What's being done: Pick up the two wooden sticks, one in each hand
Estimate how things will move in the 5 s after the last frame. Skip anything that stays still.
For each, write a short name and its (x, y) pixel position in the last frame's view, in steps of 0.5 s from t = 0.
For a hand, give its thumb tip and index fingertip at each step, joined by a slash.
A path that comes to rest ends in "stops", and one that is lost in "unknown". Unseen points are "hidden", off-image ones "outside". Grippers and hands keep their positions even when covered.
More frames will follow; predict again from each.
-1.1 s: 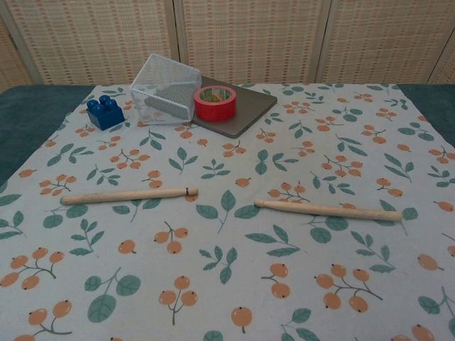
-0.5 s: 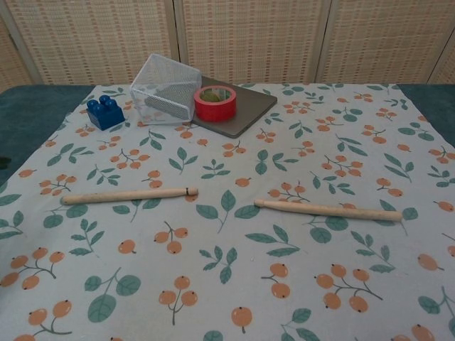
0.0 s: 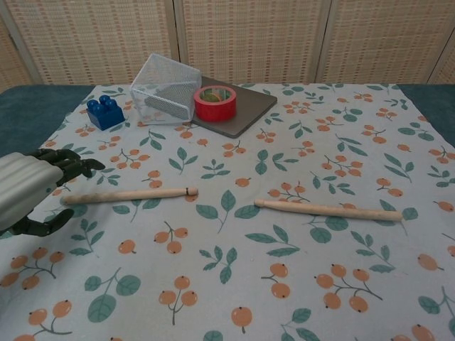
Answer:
wooden drumstick with black ring: (130, 195) (130, 195) (129, 195) (126, 184) (111, 167) (89, 162) (85, 160) (84, 163) (81, 162) (75, 145) (87, 129)
plain wooden drumstick: (328, 210) (328, 210) (328, 210) (328, 210) (328, 210) (328, 210) (328, 210) (329, 216) (330, 218) (325, 209) (283, 164)
left robot hand: (73, 211)/(105, 167) (82, 209)/(101, 189) (89, 207)/(103, 191) (85, 197)/(94, 183) (65, 182)/(76, 167) (41, 179)/(52, 163) (37, 177)/(48, 161) (37, 180)/(48, 165) (33, 177)/(44, 163) (31, 166)/(41, 150) (42, 153)/(52, 137)
right robot hand: outside outside outside outside (432, 205)/(403, 160) (388, 225)/(367, 197) (370, 223)/(355, 203) (369, 227)/(362, 214) (369, 230)/(363, 217) (365, 225)/(359, 212) (328, 195)/(323, 178)

